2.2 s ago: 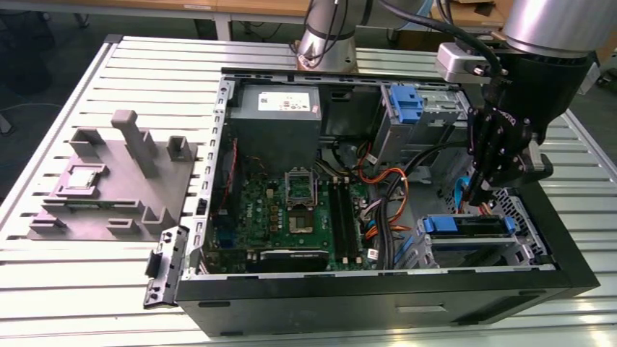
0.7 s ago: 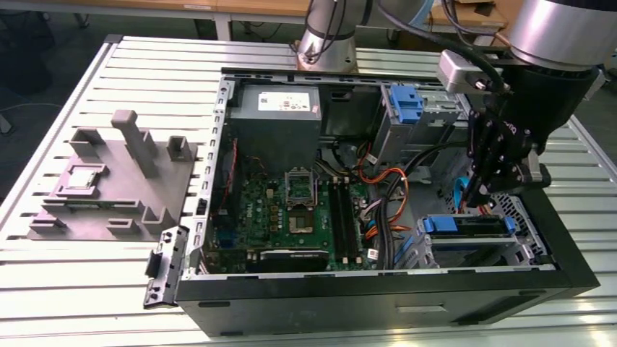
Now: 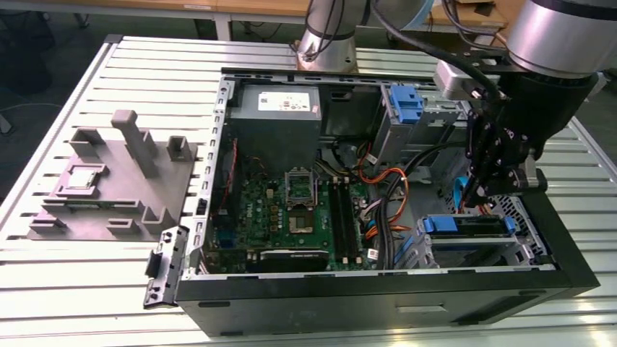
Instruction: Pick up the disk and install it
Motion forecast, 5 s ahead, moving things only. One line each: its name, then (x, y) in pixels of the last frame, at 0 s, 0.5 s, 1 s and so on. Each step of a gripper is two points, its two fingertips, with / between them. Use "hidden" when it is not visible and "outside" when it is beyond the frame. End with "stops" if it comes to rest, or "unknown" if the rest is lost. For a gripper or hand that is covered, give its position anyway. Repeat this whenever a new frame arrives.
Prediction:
gripper: (473, 198)/(475, 202) (473, 199)/(475, 203) (474, 203)/(476, 207) (475, 204)/(477, 208) (475, 205)/(477, 210) (477, 210)/(479, 214) stops

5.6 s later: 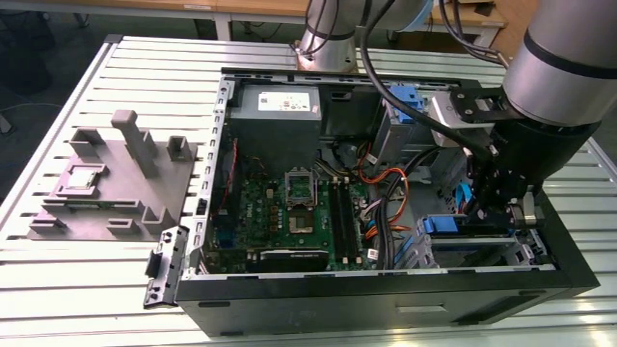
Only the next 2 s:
gripper: (475, 216)/(477, 220) (475, 216)/(477, 221) (475, 214)/(478, 222) (479, 207)/(484, 217) (481, 204)/(485, 214)

